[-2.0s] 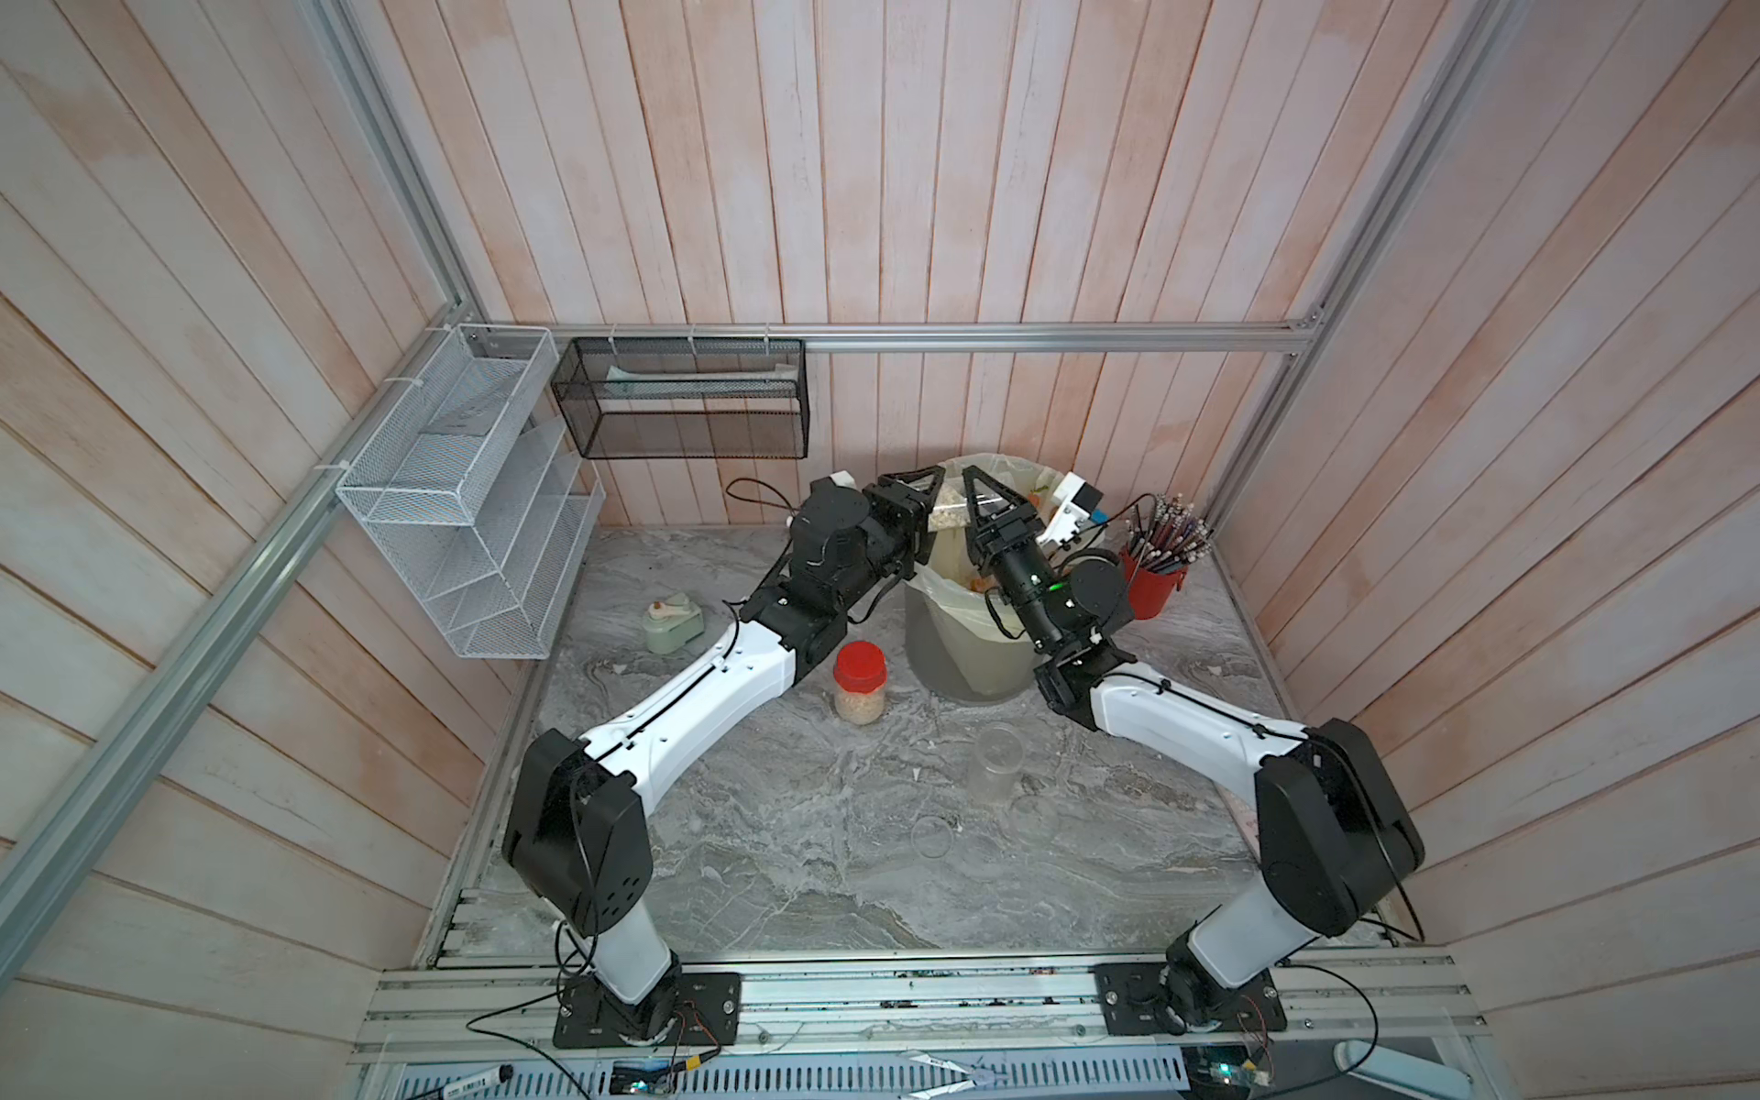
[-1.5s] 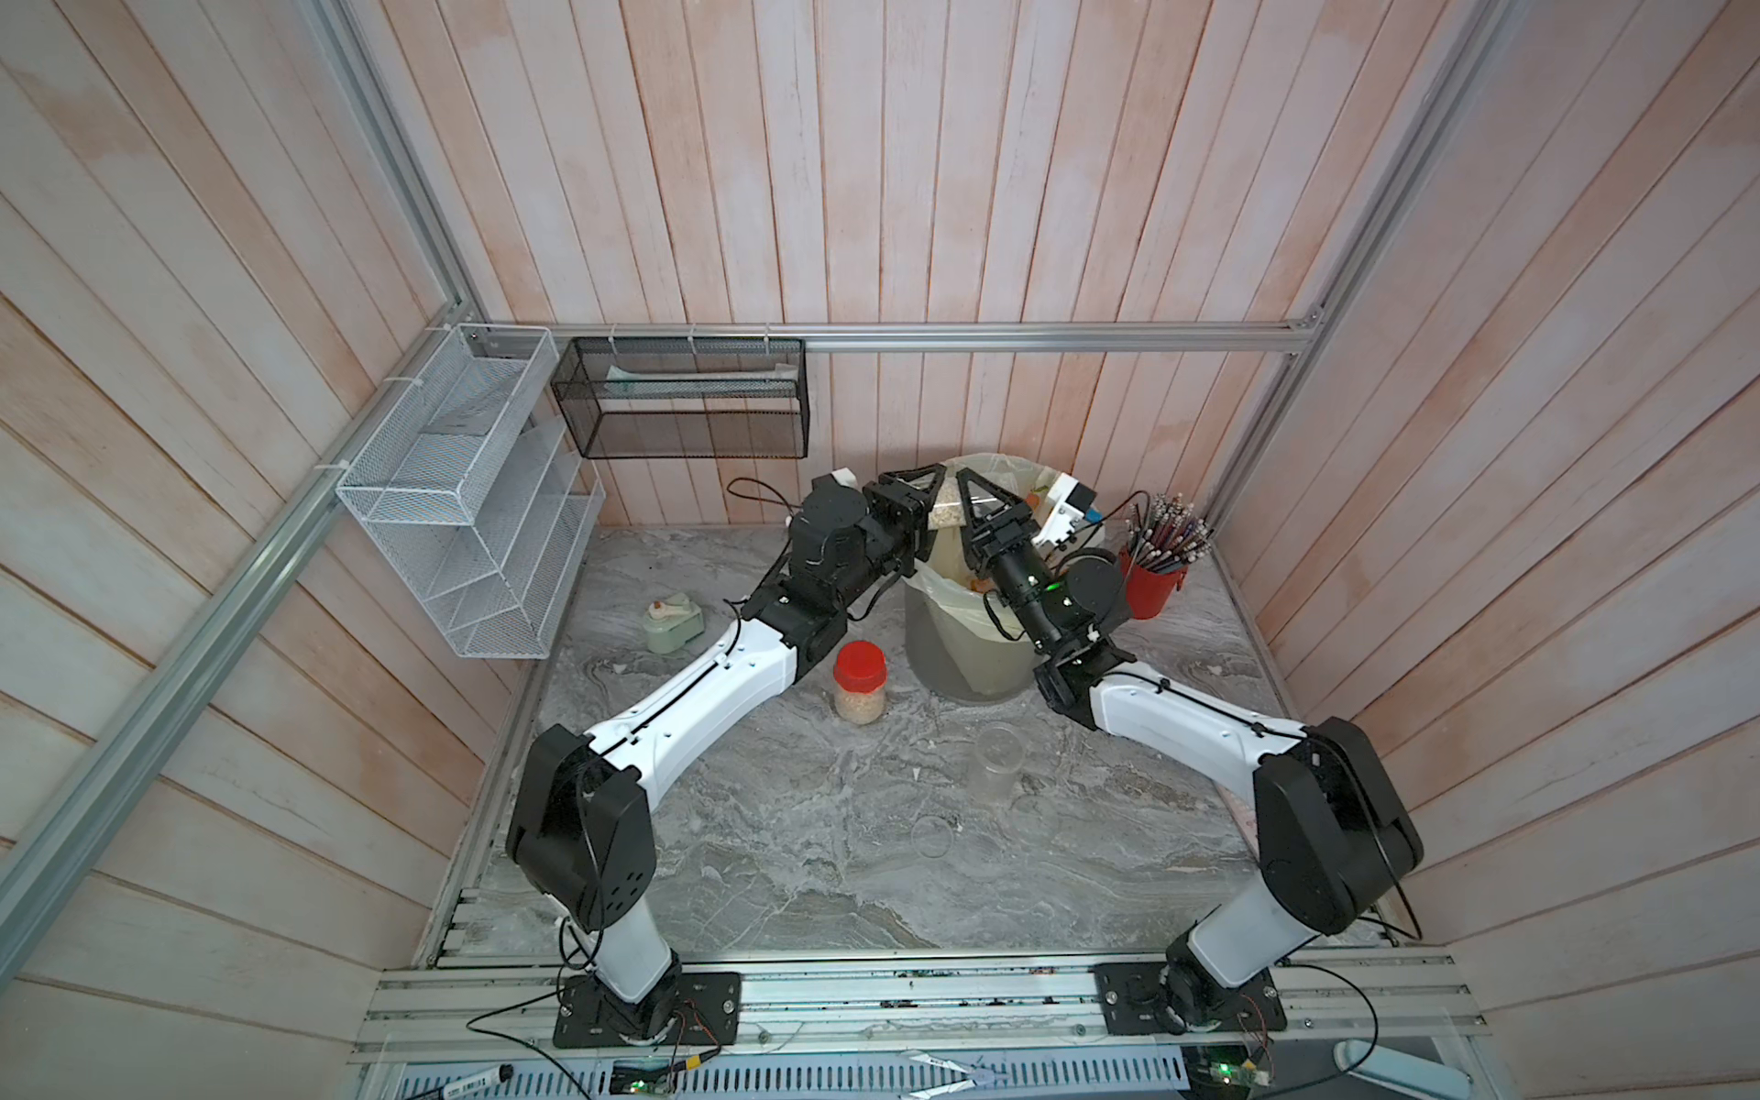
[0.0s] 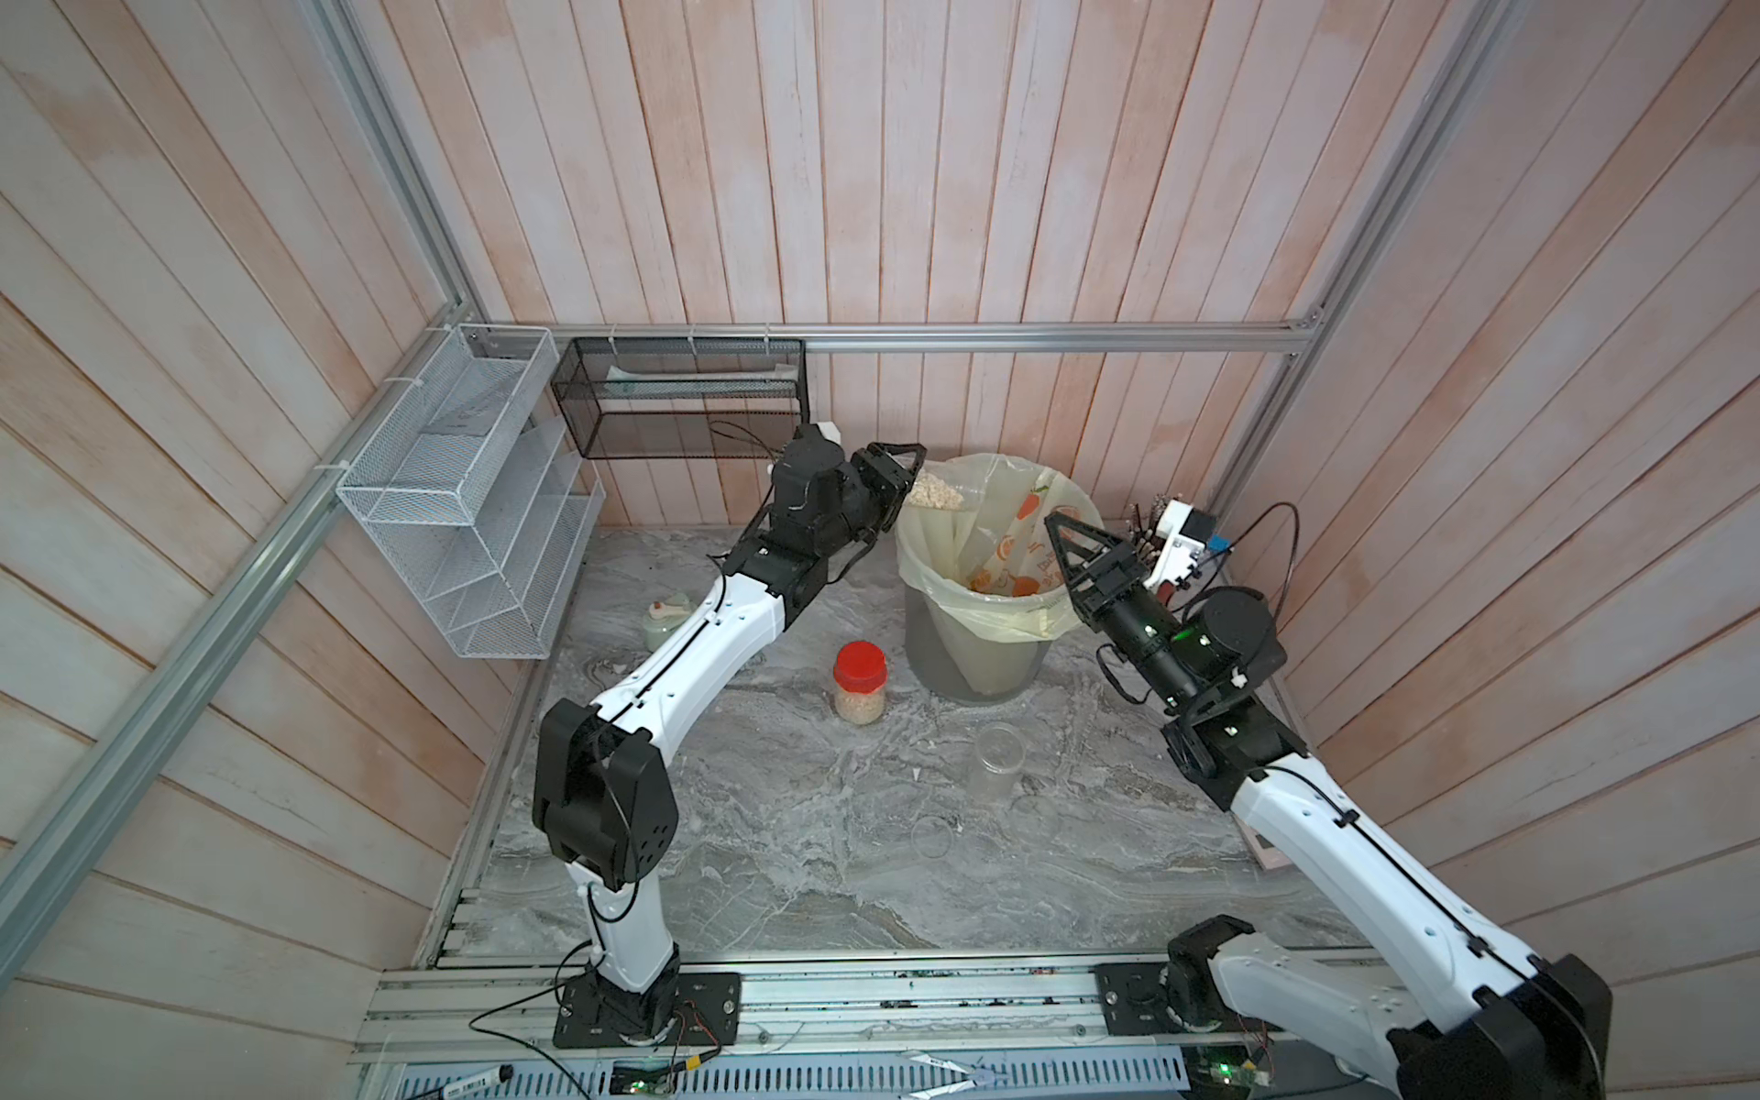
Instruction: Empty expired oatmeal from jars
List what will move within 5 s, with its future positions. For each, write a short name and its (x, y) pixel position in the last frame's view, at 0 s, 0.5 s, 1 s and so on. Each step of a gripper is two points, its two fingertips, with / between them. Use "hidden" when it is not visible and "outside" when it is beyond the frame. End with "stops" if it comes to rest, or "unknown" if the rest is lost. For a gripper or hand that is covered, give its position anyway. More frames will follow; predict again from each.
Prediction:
clear lidless jar: (927, 487) (949, 501) (963, 519) (973, 528) (982, 534) (978, 538) (975, 534) (980, 531) (973, 524) (943, 509) (919, 517)
robot's left gripper: (909, 477)/(923, 449) (925, 478)/(953, 461) (947, 489)/(980, 482) (943, 483)/(980, 489) (957, 487)/(994, 498) (962, 497)/(999, 508) (956, 487)/(994, 495) (958, 492)/(994, 497) (941, 480)/(975, 478) (914, 484)/(938, 466) (882, 507)/(888, 480)
robot's right gripper: (1050, 516)/(1058, 542) (1108, 539)/(1125, 565) (1108, 559)/(1137, 585) (1102, 573)/(1136, 598) (1078, 591)/(1116, 612) (1054, 590)/(1096, 604) (1045, 595)/(1088, 606) (1036, 597)/(1081, 609) (1028, 589)/(1069, 606) (1017, 551)/(1039, 570) (953, 557)/(968, 573)

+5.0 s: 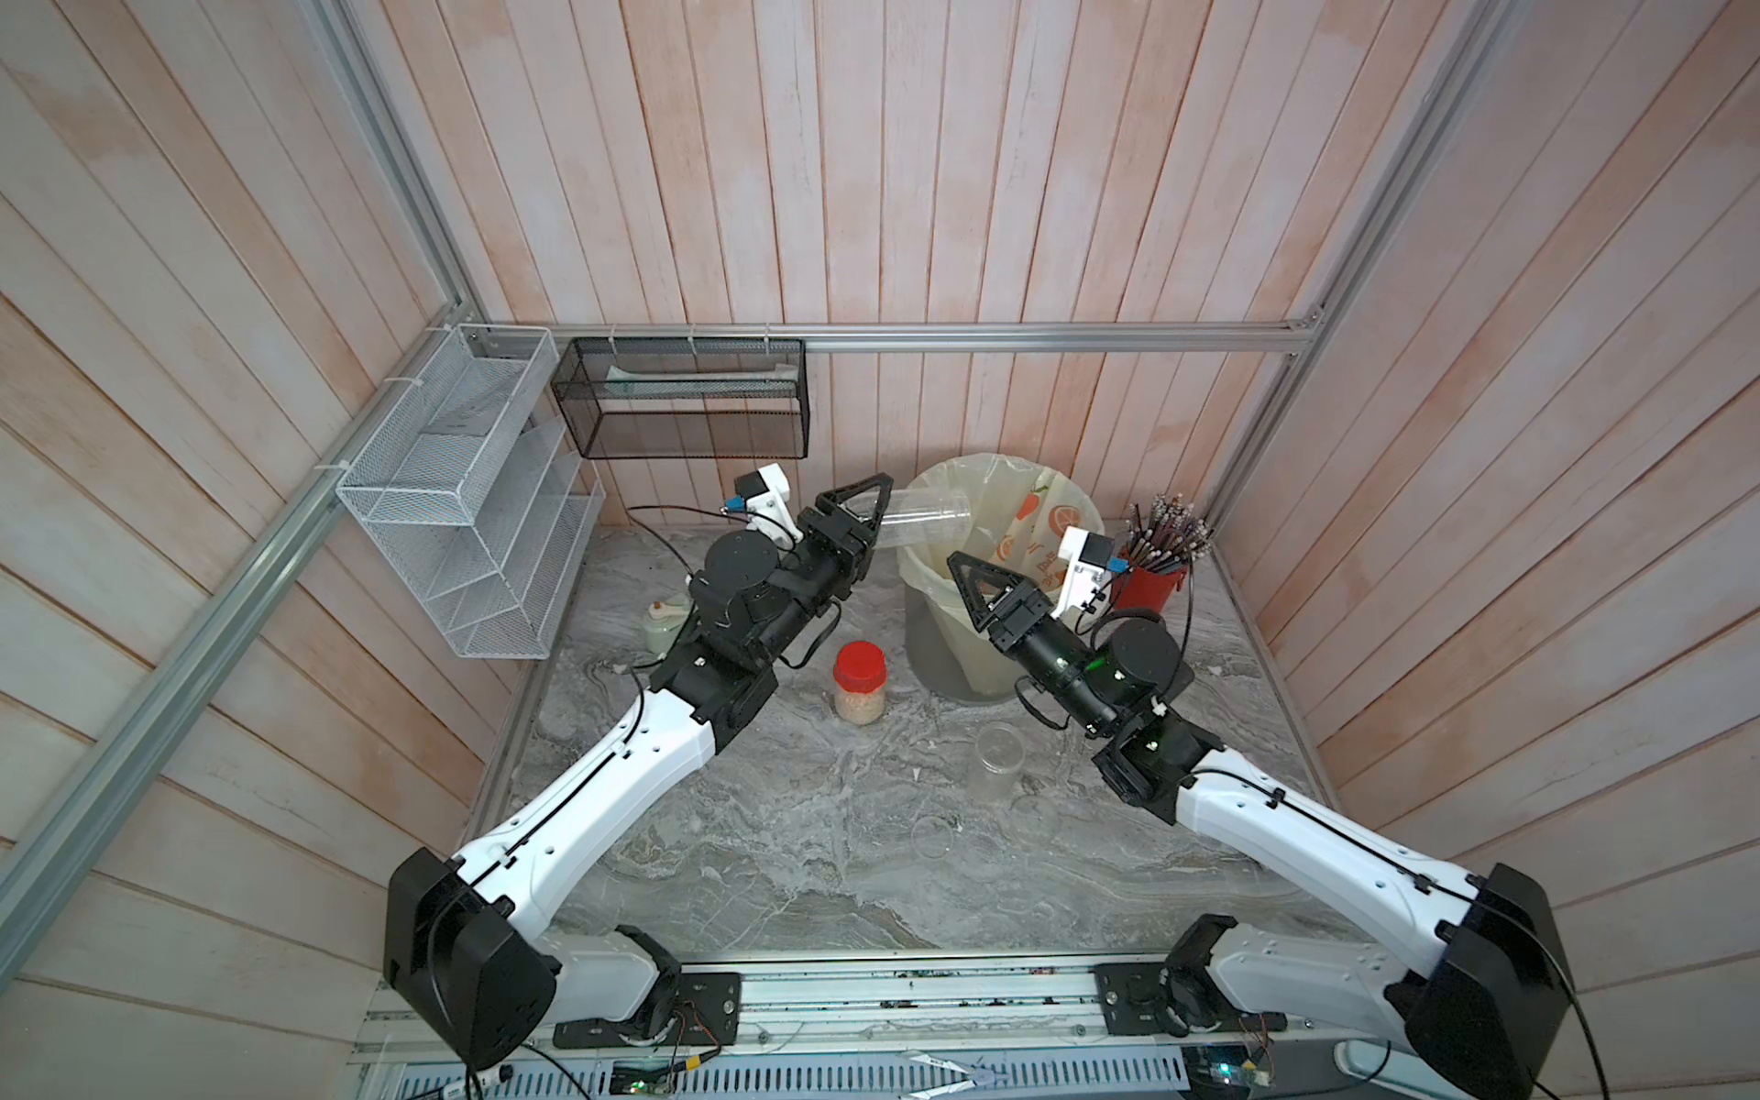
clear lidless jar: (919, 517) (908, 558) (902, 584) (897, 611) (886, 652) (889, 680) (911, 702) hidden hidden hidden hidden
robot's left gripper: (882, 506)/(888, 480) (882, 554)/(885, 527) (891, 571)/(892, 545) (888, 602)/(887, 573) (862, 665)/(866, 621) (812, 698)/(831, 657) (745, 737)/(783, 695) (738, 755)/(776, 713) stops
robot's right gripper: (953, 557)/(968, 573) (919, 559)/(932, 572) (910, 556)/(918, 565) (908, 582)/(913, 589) (904, 615)/(918, 620) (897, 650)/(924, 651) (887, 690)/(922, 684) (863, 743)/(900, 728) (852, 783)/(888, 764) (858, 795)/(895, 777) (852, 805)/(911, 778)

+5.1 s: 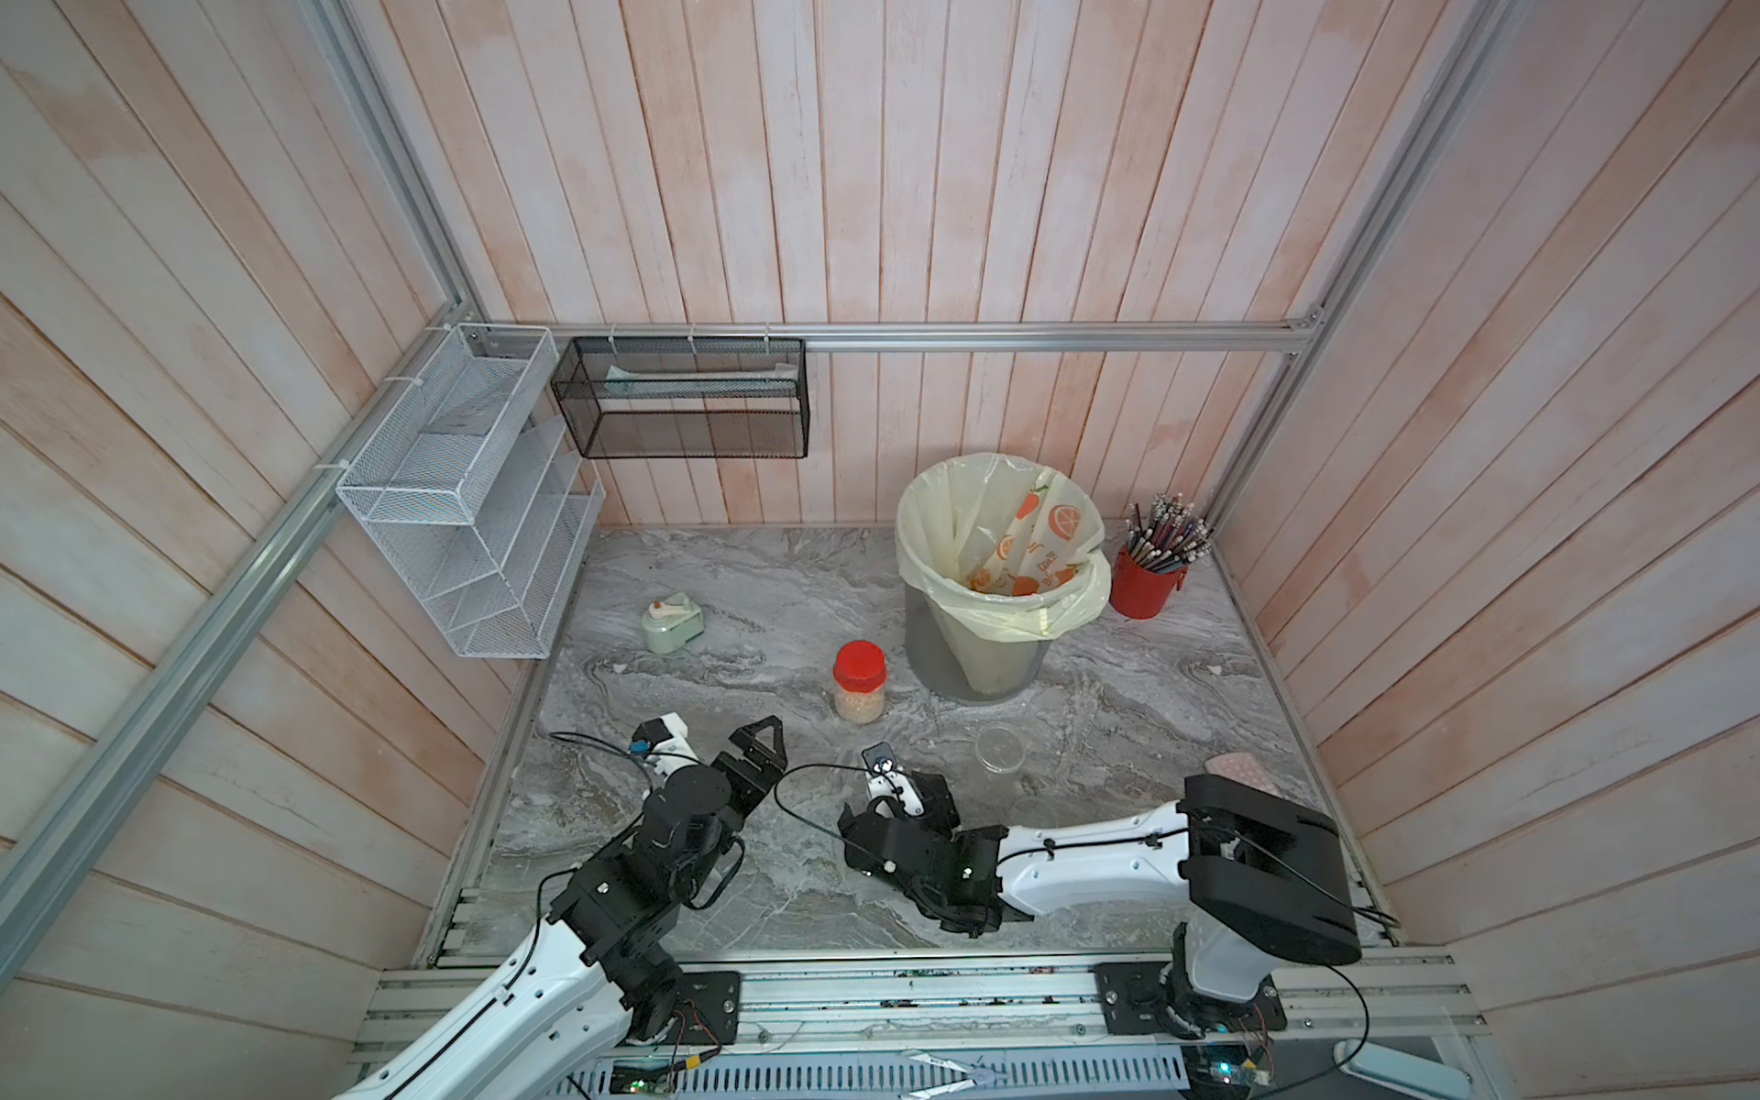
red lid: (861, 663) (861, 663) (861, 663) (861, 663) (860, 663) (859, 663) (858, 663) (858, 663) (854, 654) (867, 641) (886, 627)
robot's left gripper: (739, 767)/(778, 723) (734, 763)/(781, 723) (727, 755)/(781, 719) (721, 751)/(776, 715) (721, 742)/(782, 712) (730, 723)/(793, 704) (725, 722)/(789, 706) (731, 723)/(796, 715) (741, 706)/(808, 709) (755, 683)/(826, 703) (798, 673)/(863, 712)
robot's right gripper: (849, 806)/(912, 776) (845, 788)/(914, 759) (862, 746)/(932, 718) (867, 688)/(933, 666) (840, 678)/(902, 657) (825, 688)/(884, 665) (833, 691)/(884, 670) (835, 685)/(878, 667) (827, 686)/(869, 667) (829, 636)/(874, 616) (864, 628)/(909, 612)

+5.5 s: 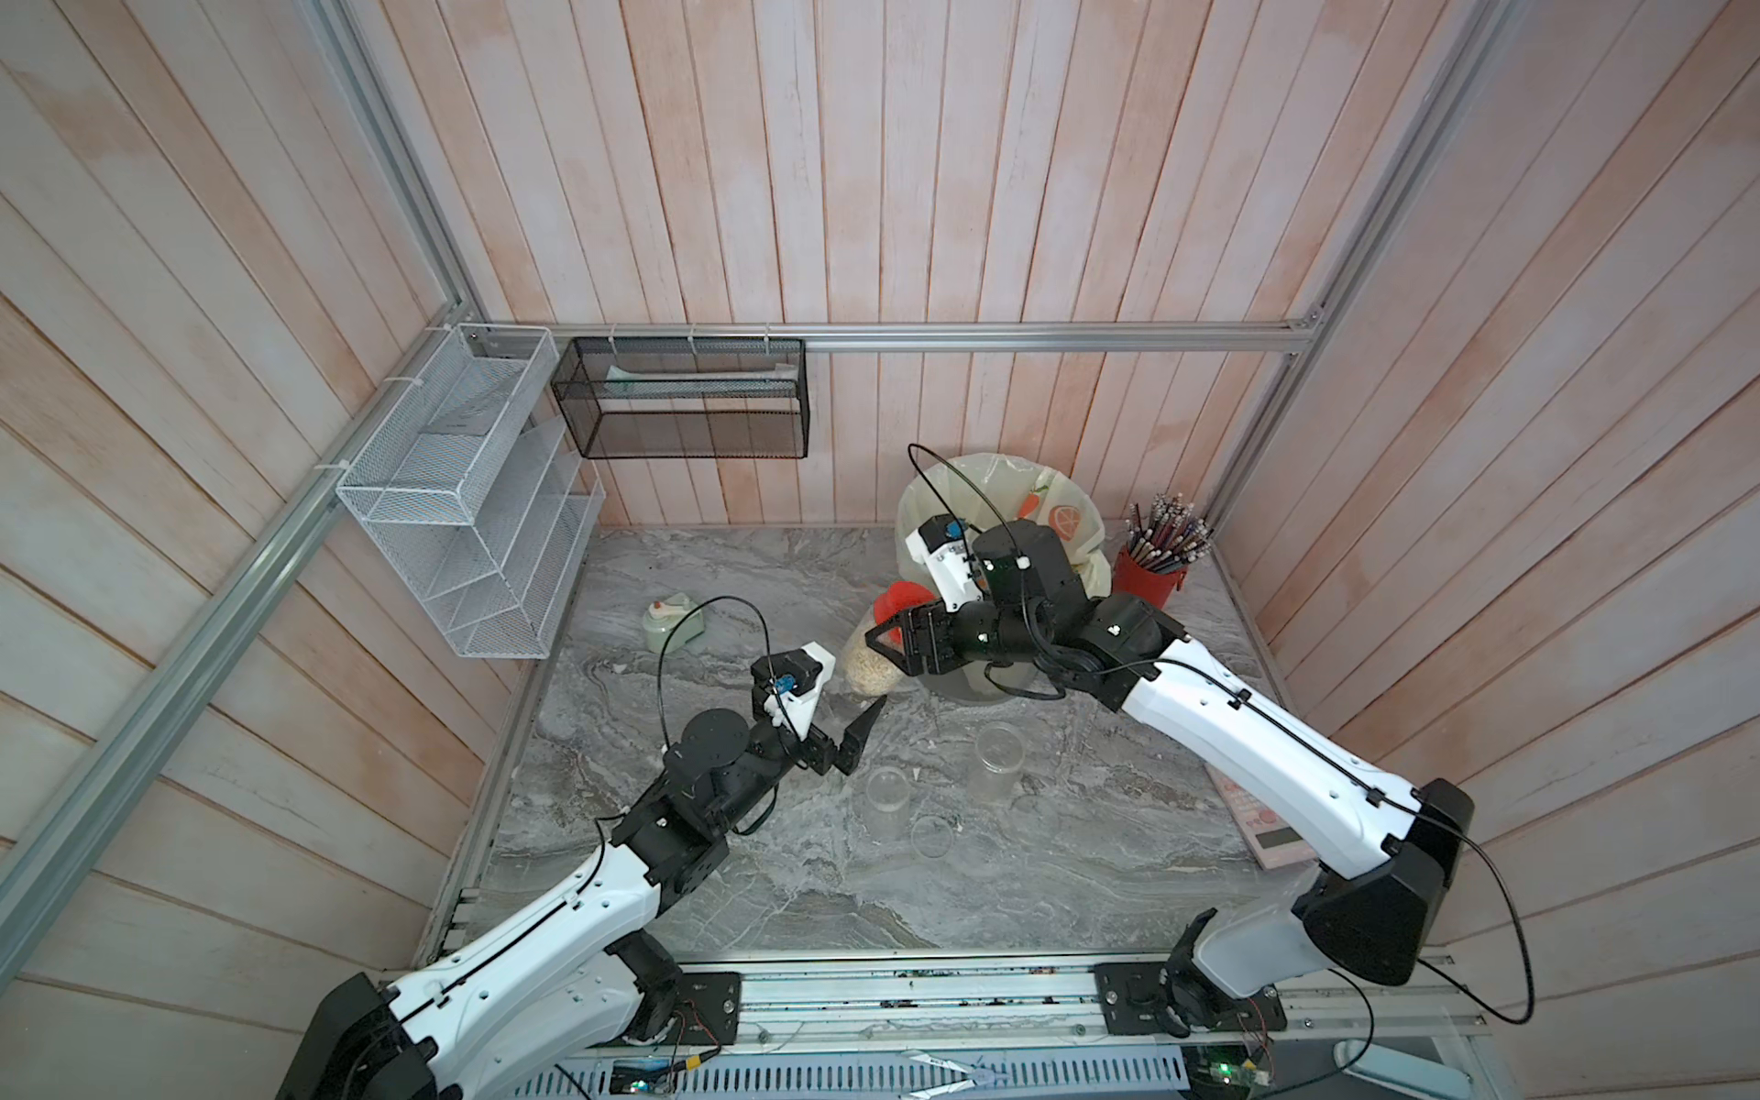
oatmeal jar with red lid: (880, 649) (880, 654) (880, 658) (880, 663) (883, 658) (891, 656) (903, 660) (916, 665) (912, 670) (915, 689) (916, 686)
red lid: (905, 613) (904, 618) (903, 622) (902, 627) (905, 622) (914, 623) (930, 634) (946, 644) (942, 646) stops
robot's left gripper: (821, 649)/(885, 699) (849, 635)/(908, 691) (862, 643)/(914, 700) (871, 647)/(910, 690) (878, 648)/(915, 690) (882, 630)/(922, 674) (907, 641)/(945, 688) (905, 638)/(942, 685) (905, 641)/(942, 689) (918, 666)/(948, 718) (920, 671)/(949, 724)
robot's right gripper: (869, 638)/(911, 624) (869, 649)/(909, 635) (869, 652)/(909, 639) (866, 656)/(906, 643) (873, 663)/(921, 648) (922, 650)/(969, 648) (952, 627)/(997, 643) (930, 638)/(974, 650) (924, 645)/(965, 645) (923, 682)/(948, 644) (930, 690)/(947, 625)

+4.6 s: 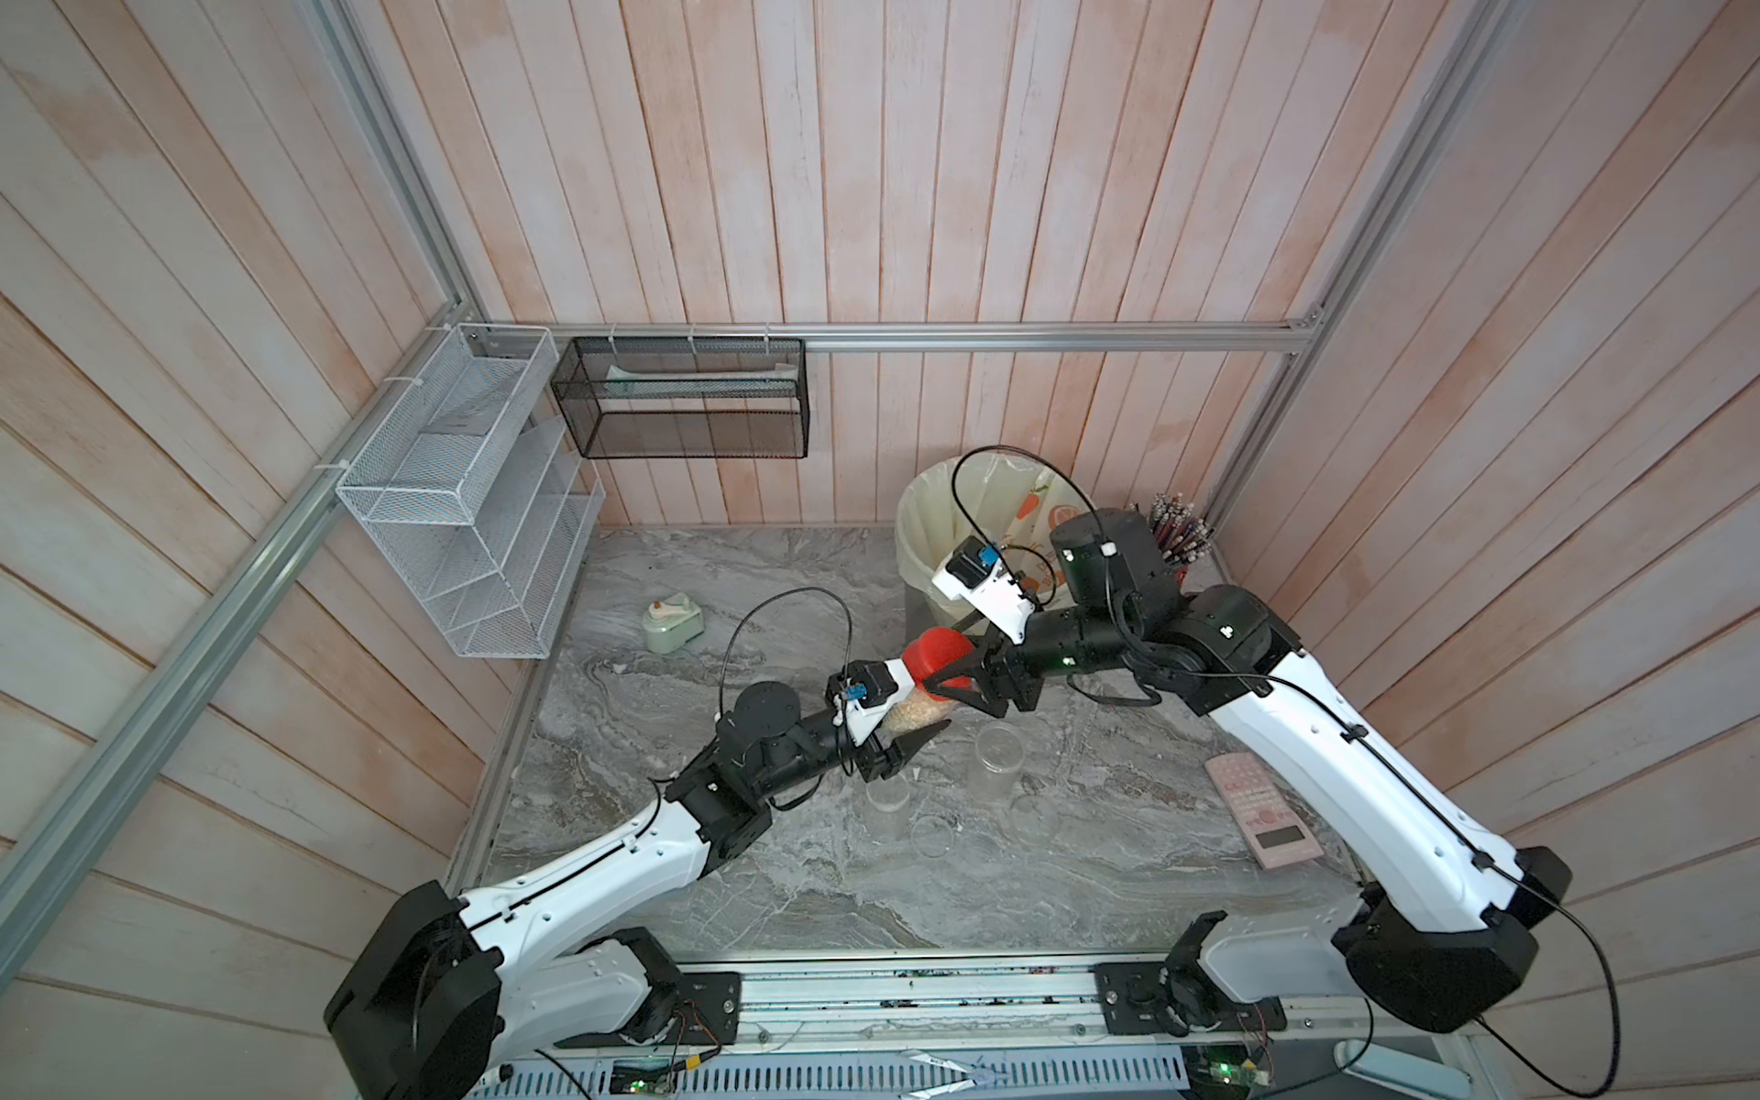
oatmeal jar with red lid: (916, 693) (916, 685) (916, 676) (916, 668) (913, 675) (910, 681) (907, 687) (904, 715) (899, 726) (891, 712) (885, 698)
red lid: (938, 660) (939, 656) (940, 653) (941, 649) (939, 654) (937, 660) (935, 665) (928, 686) (922, 693) (915, 681) (910, 668)
robot's left gripper: (919, 670)/(948, 722) (920, 671)/(949, 723) (902, 649)/(937, 698) (895, 640)/(931, 685) (891, 638)/(926, 682) (890, 639)/(926, 682) (900, 664)/(936, 711) (900, 702)/(932, 753) (902, 704)/(933, 755) (895, 684)/(931, 734) (877, 667)/(916, 713)
robot's right gripper: (926, 684)/(947, 641) (933, 694)/(952, 621) (976, 668)/(1011, 613) (965, 614)/(1013, 625) (924, 630)/(973, 642) (915, 642)/(956, 646) (914, 672)/(950, 655) (909, 718)/(928, 676) (908, 725)/(926, 675) (916, 742)/(939, 672) (962, 668)/(1006, 628)

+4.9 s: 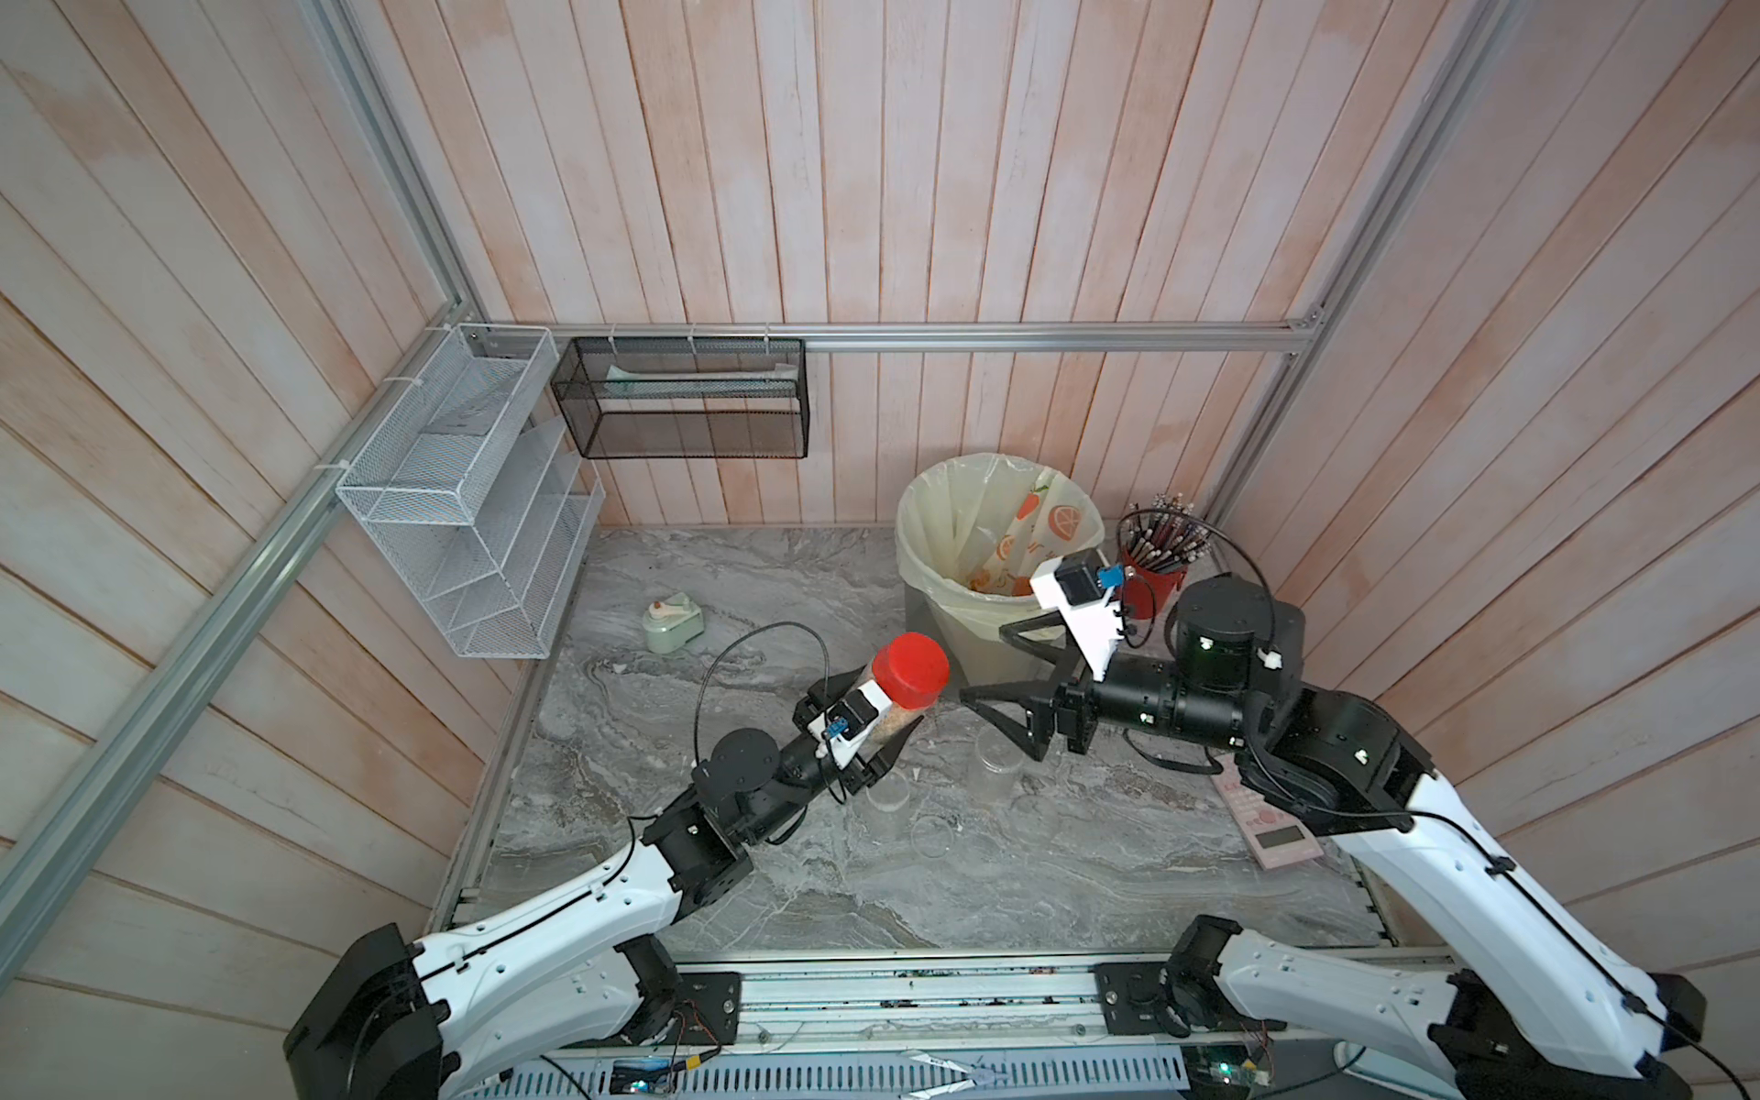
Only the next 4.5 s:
oatmeal jar with red lid: (885, 701) (883, 685) (881, 680) (880, 679) (877, 694) (866, 711) (860, 719) (855, 723) (828, 715) (795, 698)
red lid: (910, 671) (910, 666) (908, 661) (907, 660) (901, 670) (882, 676) stops
robot's left gripper: (880, 669)/(919, 716) (869, 660)/(908, 703) (868, 656)/(907, 698) (866, 656)/(906, 697) (866, 659)/(906, 702) (863, 682)/(901, 727) (853, 687)/(891, 732) (853, 698)/(890, 745) (833, 705)/(871, 744) (767, 696)/(814, 718)
robot's right gripper: (961, 692)/(999, 635) (907, 640)/(965, 634) (887, 645)/(944, 642) (882, 657)/(932, 652) (887, 662)/(929, 655) (867, 691)/(897, 658) (857, 700)/(871, 655) (873, 711)/(872, 663) (886, 685)/(881, 631) (874, 705)/(876, 659)

